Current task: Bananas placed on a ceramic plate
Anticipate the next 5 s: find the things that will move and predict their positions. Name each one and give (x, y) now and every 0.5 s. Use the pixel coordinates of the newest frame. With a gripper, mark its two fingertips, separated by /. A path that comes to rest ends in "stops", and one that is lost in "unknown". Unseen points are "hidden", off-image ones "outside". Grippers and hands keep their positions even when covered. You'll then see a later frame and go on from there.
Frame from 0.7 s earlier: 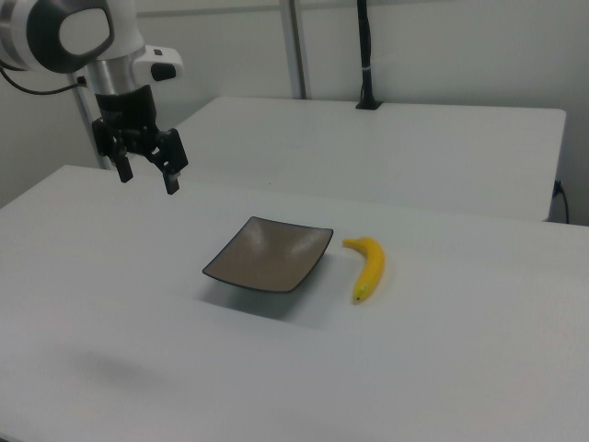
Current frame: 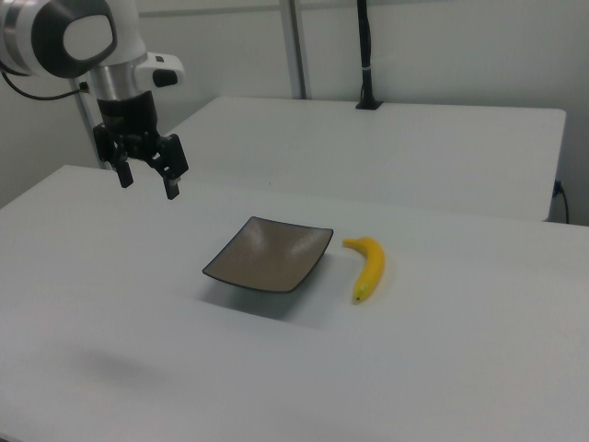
yellow banana: (371, 267) (371, 267) (371, 267) (371, 267) (371, 267) (371, 267) (371, 267) (371, 267) (375, 259) (380, 248) (374, 227)
gripper: (174, 197)/(132, 187) (198, 211)/(155, 202) (269, 216)/(220, 212) (343, 219)/(296, 217) (389, 234)/(344, 234) (401, 259)/(359, 259) (396, 271)/(356, 270) (386, 273)/(362, 273) (382, 273)/(367, 274) (390, 268)/(373, 269) (394, 230)/(377, 231)

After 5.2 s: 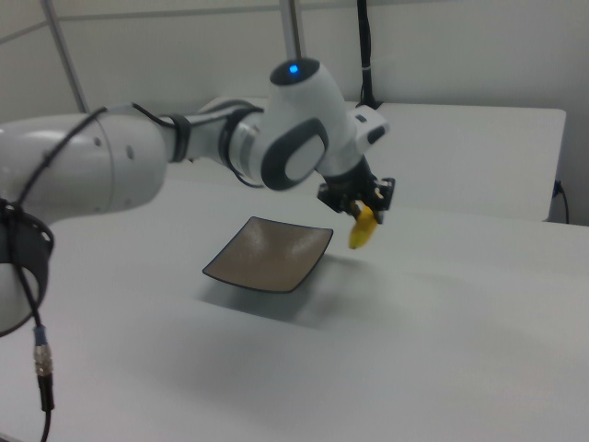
yellow banana: (367, 215) (318, 220) (268, 226) (274, 238) (279, 249) (277, 254) stops
gripper: (380, 221)/(363, 222) (316, 213)/(298, 213) (280, 236)/(264, 234) (285, 250)/(270, 246) (288, 260)/(274, 255) (286, 267)/(272, 262) (288, 267)/(270, 260) (295, 266)/(260, 254) (287, 243)/(251, 231) (233, 198)/(192, 185) (187, 210)/(151, 194)

